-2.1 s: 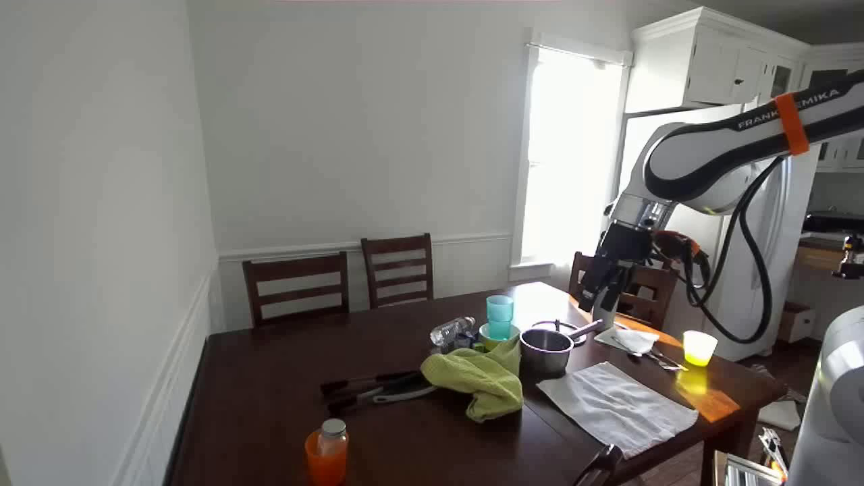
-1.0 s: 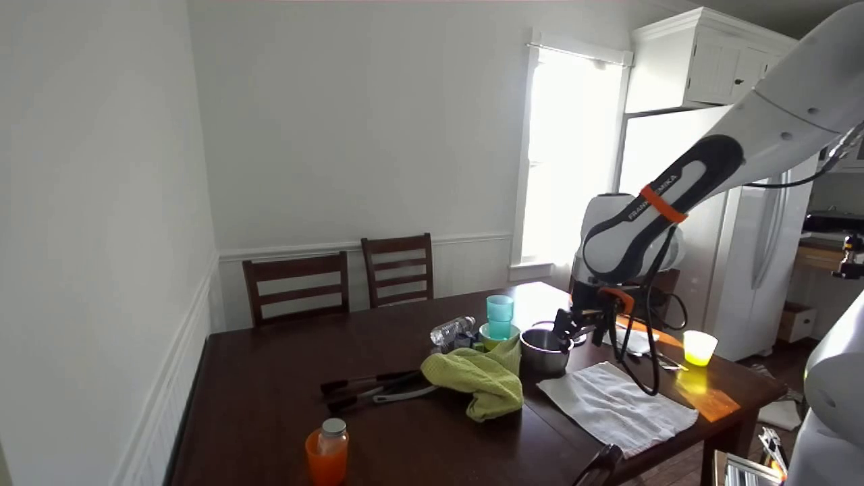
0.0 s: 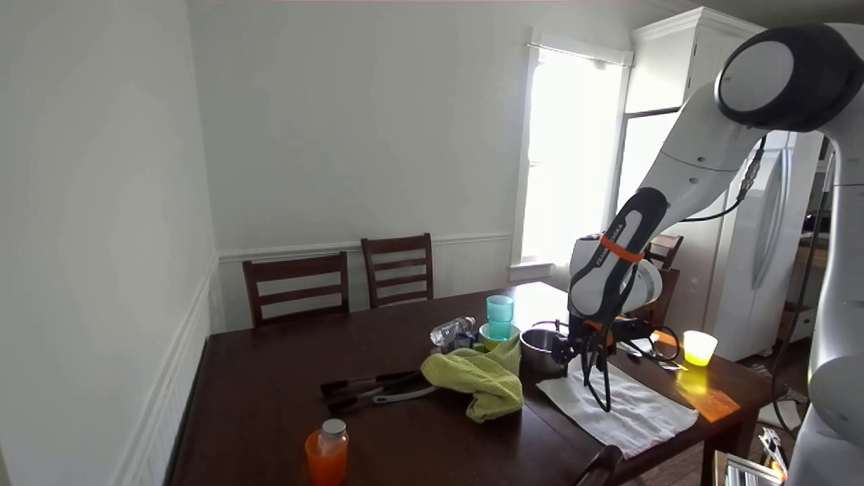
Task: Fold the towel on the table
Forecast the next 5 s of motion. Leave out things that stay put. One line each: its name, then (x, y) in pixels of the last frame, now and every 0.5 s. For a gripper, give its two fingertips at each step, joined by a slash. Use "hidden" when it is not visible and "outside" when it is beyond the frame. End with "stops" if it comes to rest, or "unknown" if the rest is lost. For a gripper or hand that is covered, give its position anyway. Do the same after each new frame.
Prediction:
white towel: (618, 406) (618, 406) (618, 406) (618, 406) (620, 406) (623, 407) (627, 408) (634, 409) (640, 411) (645, 411) (649, 412)
gripper: (597, 369)/(564, 374) (592, 377)/(558, 380) (571, 381)/(538, 382) (561, 387)/(535, 387) (553, 387)/(545, 387) (564, 381)/(562, 381) (585, 375)/(582, 375) (616, 383)/(613, 382) (638, 393)/(635, 393) (655, 398)/(652, 398) (668, 402)/(665, 403)

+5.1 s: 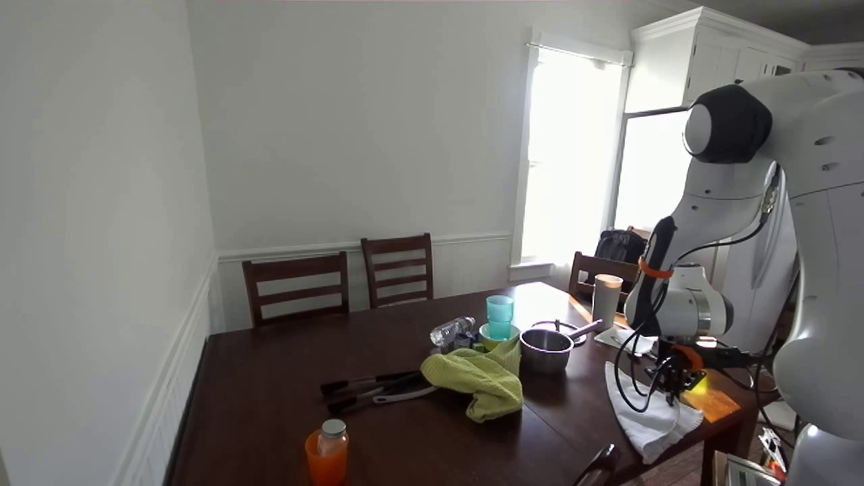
white towel: (651, 412) (658, 414) (661, 415) (662, 416) (663, 417) (663, 418) (661, 418) (648, 414) (640, 413) (633, 412) (630, 411)
gripper: (672, 402)/(669, 403) (683, 404)/(680, 404) (681, 397)/(679, 397) (683, 395)/(675, 395) (694, 389)/(666, 390) (675, 396)/(643, 397) (649, 409)/(636, 409) (630, 407)/(627, 407) (614, 404)/(612, 403) (619, 402)/(602, 399) (630, 387)/(596, 383)

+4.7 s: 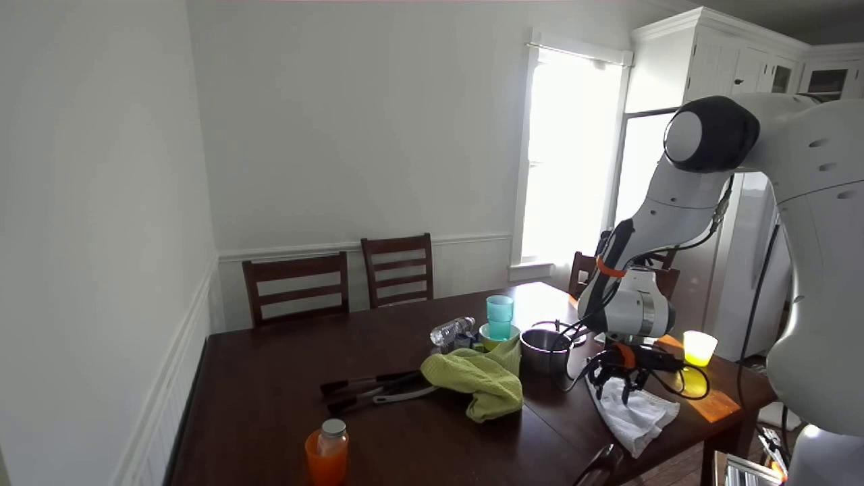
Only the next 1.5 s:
gripper: (623, 400)/(599, 397) (633, 378)/(598, 373) (650, 348)/(614, 346) (653, 326)/(616, 324)

